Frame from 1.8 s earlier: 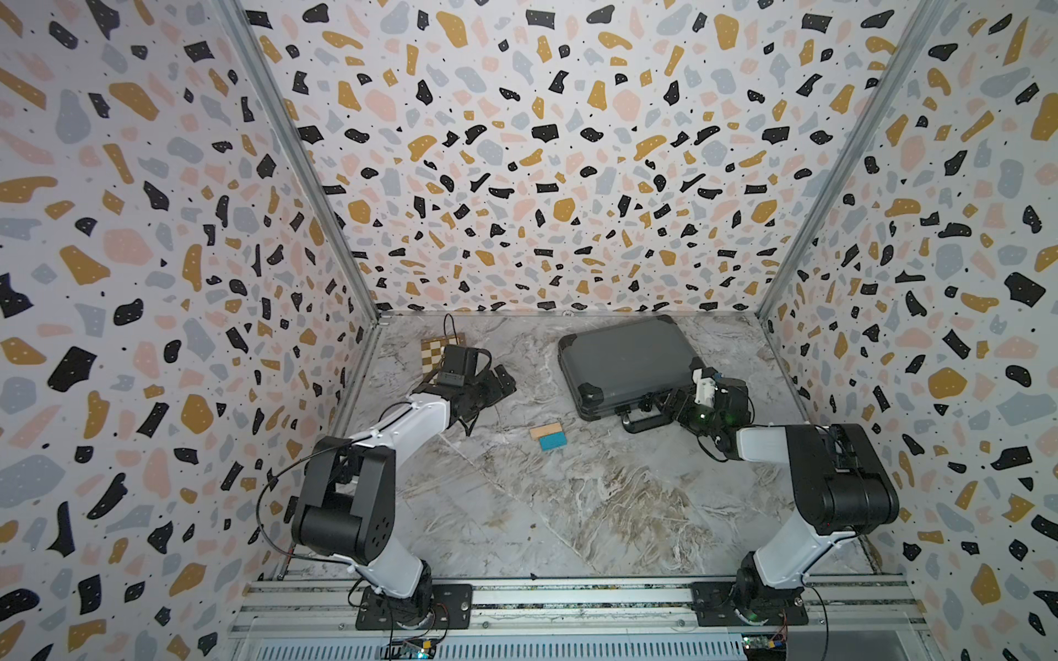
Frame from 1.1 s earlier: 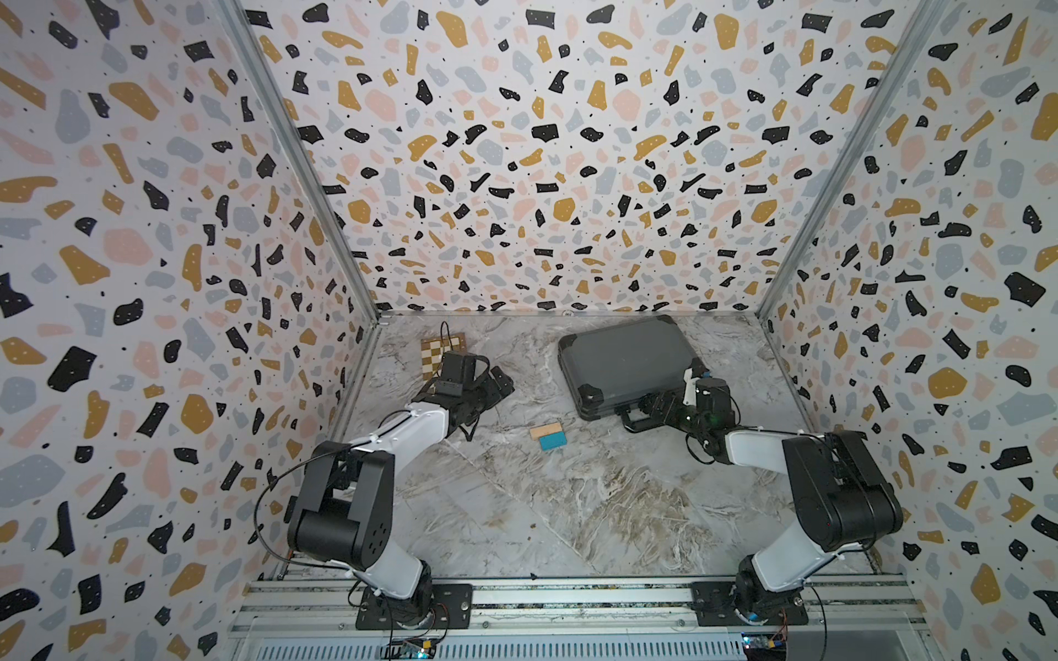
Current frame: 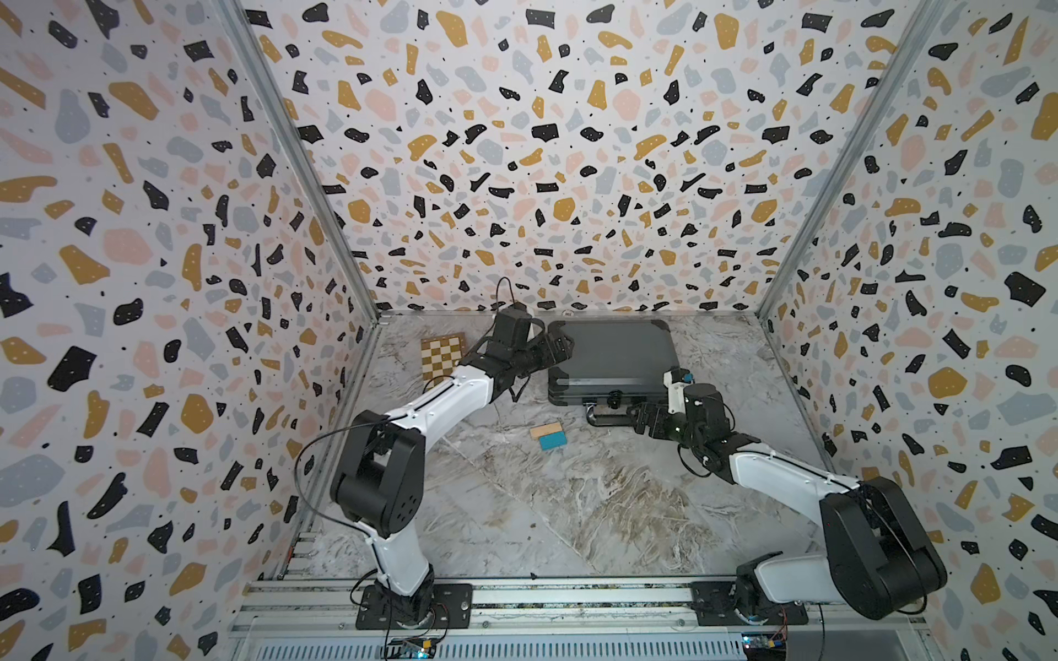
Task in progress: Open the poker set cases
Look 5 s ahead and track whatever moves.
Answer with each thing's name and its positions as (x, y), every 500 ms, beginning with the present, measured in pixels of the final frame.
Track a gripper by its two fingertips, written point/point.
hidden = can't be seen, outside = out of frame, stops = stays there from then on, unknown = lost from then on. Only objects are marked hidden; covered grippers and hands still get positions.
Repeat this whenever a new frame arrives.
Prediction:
robot's left gripper: (541, 357)/(574, 342) (566, 357)/(598, 344) stops
robot's right gripper: (627, 411)/(658, 415) (614, 412)/(642, 415) (606, 396)/(632, 398) (596, 402)/(621, 403) stops

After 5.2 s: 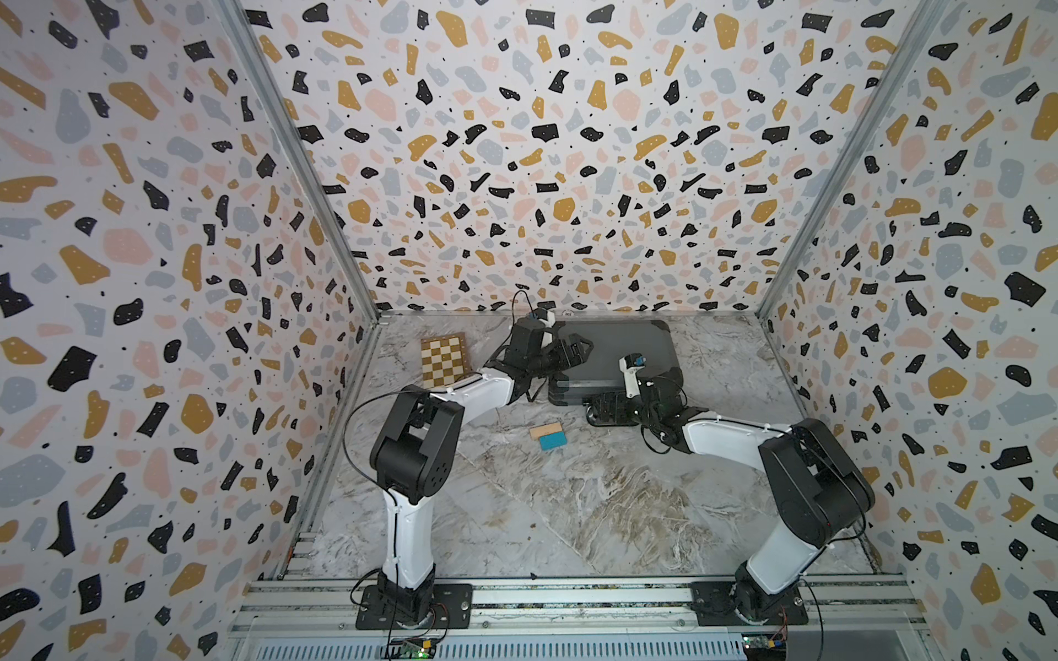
robot's left gripper: (563, 359)/(592, 347) (563, 359)/(592, 347) (563, 359)/(591, 347) (563, 358)/(592, 347) (563, 358)/(592, 346) (563, 358)/(592, 347) (563, 358)/(591, 346) (563, 358)/(591, 346) (526, 395)/(561, 383) (476, 436)/(511, 420) (479, 422)/(513, 406)
robot's right gripper: (596, 399)/(628, 397) (602, 402)/(634, 401) (601, 401)/(632, 400) (602, 405)/(631, 402) (597, 407)/(626, 404) (591, 403)/(619, 400) (590, 401)/(617, 400) (585, 407)/(613, 400) (646, 409)/(678, 419) (658, 398)/(682, 418) (649, 369)/(665, 392)

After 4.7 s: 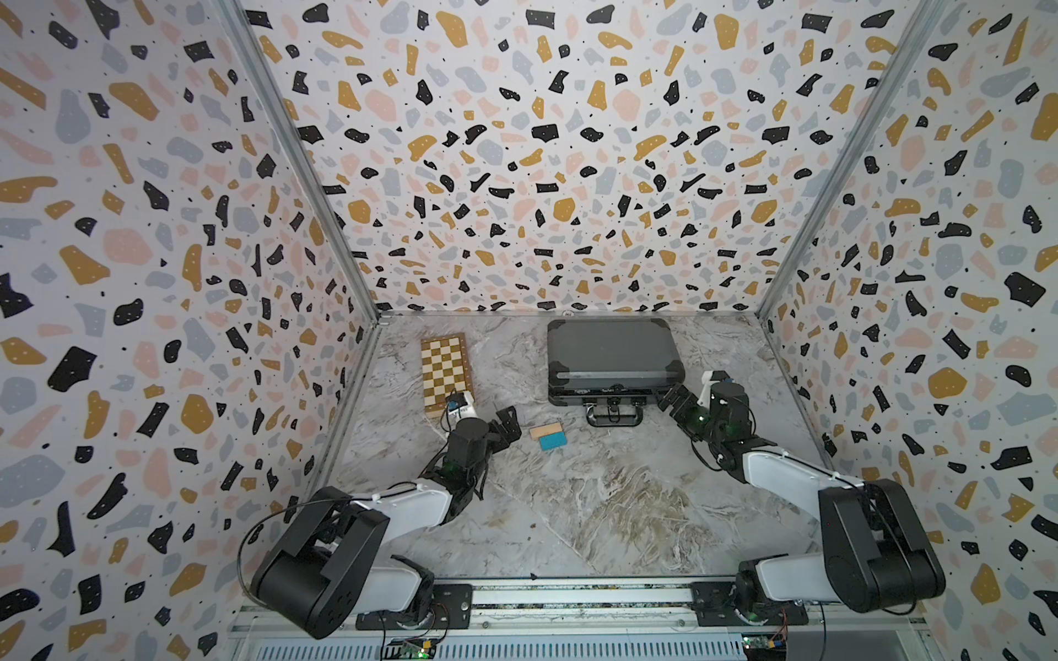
dark grey poker case: (613, 367) (613, 367) (613, 366) (612, 358) (612, 338) stops
robot's left gripper: (479, 424)/(513, 409) (481, 423)/(515, 408) (482, 423)/(516, 408) (483, 420)/(516, 405) (483, 420)/(517, 405) (485, 421)/(518, 407) (492, 419)/(525, 405) (501, 418)/(533, 405) stops
robot's right gripper: (655, 389)/(676, 411) (646, 367)/(660, 391) (646, 360)/(658, 385) (651, 315)/(664, 339) (644, 266)/(661, 286) (647, 270)/(668, 288) (653, 356)/(677, 370) (703, 402)/(744, 415) (716, 425)/(759, 436) (718, 413)/(760, 423) (700, 408)/(741, 411)

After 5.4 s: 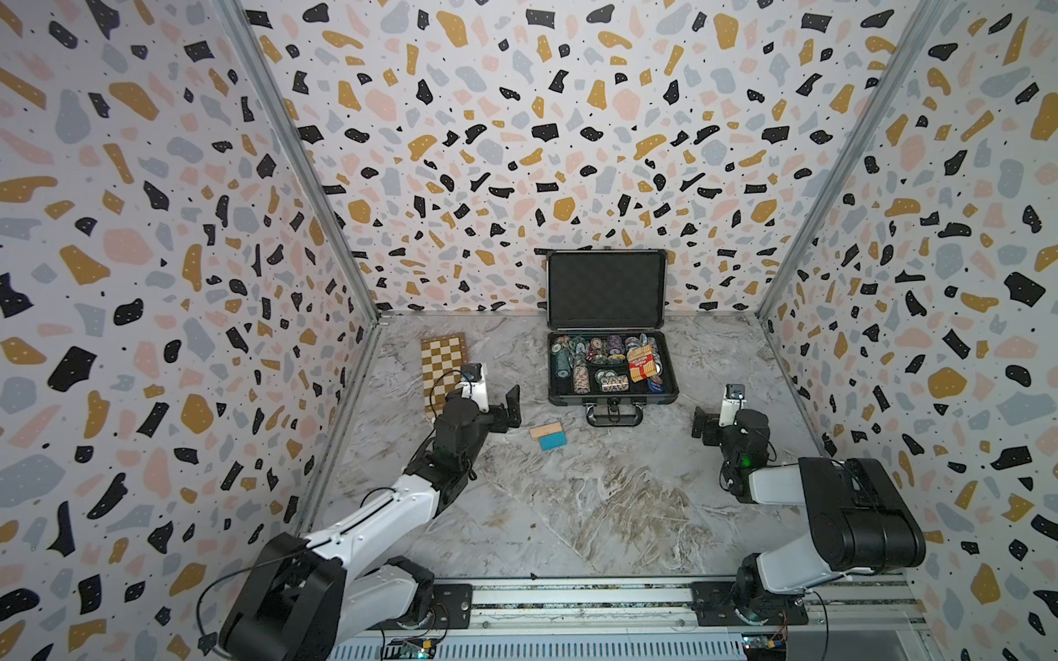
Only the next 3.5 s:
robot's left gripper: (475, 385)/(518, 388) (446, 413)/(489, 423) (404, 414)/(449, 410) (415, 407)/(459, 406) stops

